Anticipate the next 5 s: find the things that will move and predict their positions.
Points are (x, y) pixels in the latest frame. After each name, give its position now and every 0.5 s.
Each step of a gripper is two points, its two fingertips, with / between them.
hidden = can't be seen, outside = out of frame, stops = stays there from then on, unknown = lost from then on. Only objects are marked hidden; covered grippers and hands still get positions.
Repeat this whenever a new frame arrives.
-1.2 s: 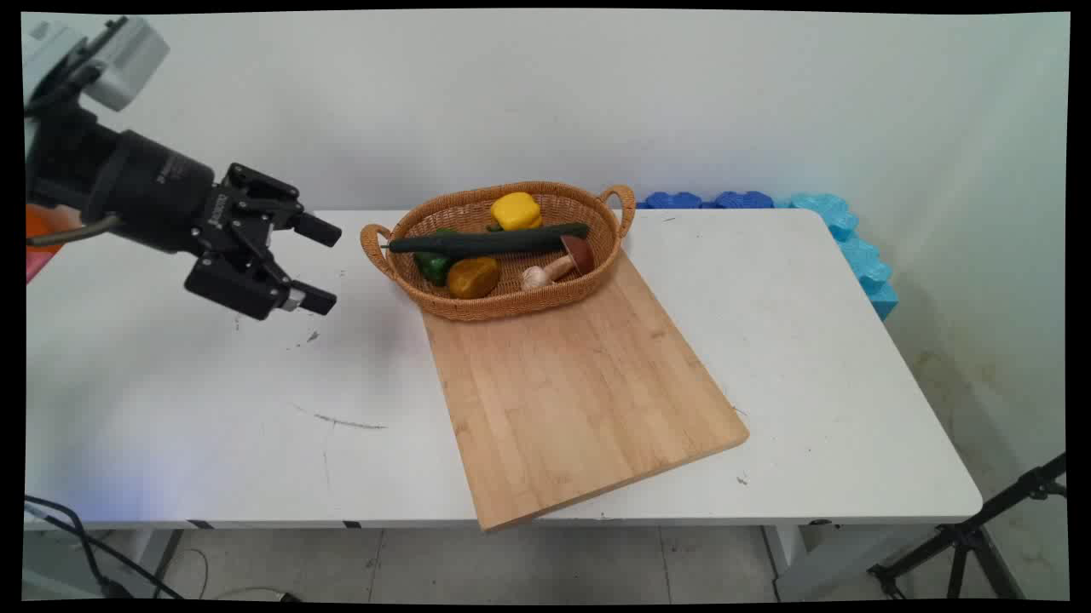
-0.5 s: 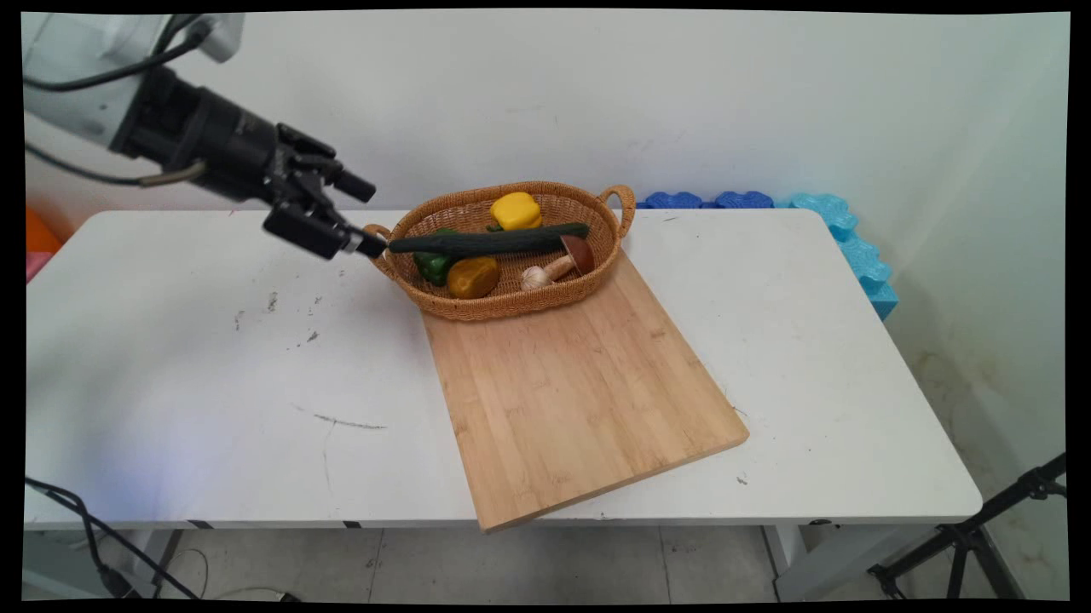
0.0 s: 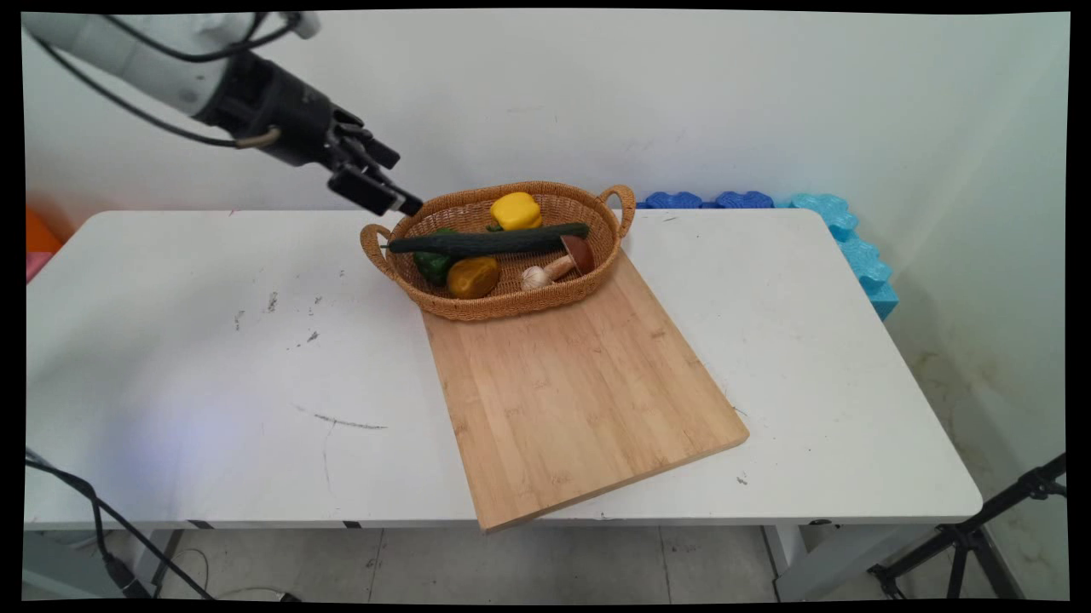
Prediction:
long green cucumber: (489, 242) (489, 242) (489, 242) (489, 242) (490, 242) (492, 240) (496, 231) (497, 218) (498, 205) (507, 253) (530, 334)
black robot gripper: (418, 209)/(395, 162) (452, 209)/(426, 169) (477, 228)/(455, 193) (491, 244)/(473, 212) (495, 250)/(482, 225) (495, 248)/(490, 233) (497, 239)/(491, 225) (500, 227)/(494, 212) (504, 216)/(497, 199) (510, 269)/(507, 250) (530, 353)/(531, 332)

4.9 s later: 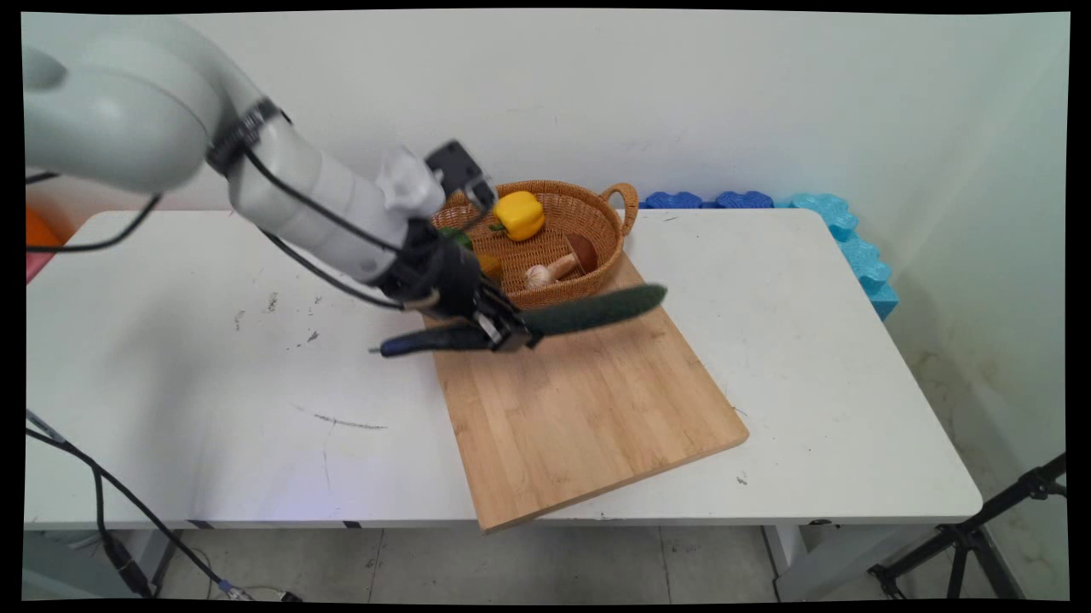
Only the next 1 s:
long green cucumber: (525, 325) (549, 374) (565, 397)
black robot gripper: (525, 344)/(527, 324) (549, 394)/(550, 373) (564, 418)/(564, 397)

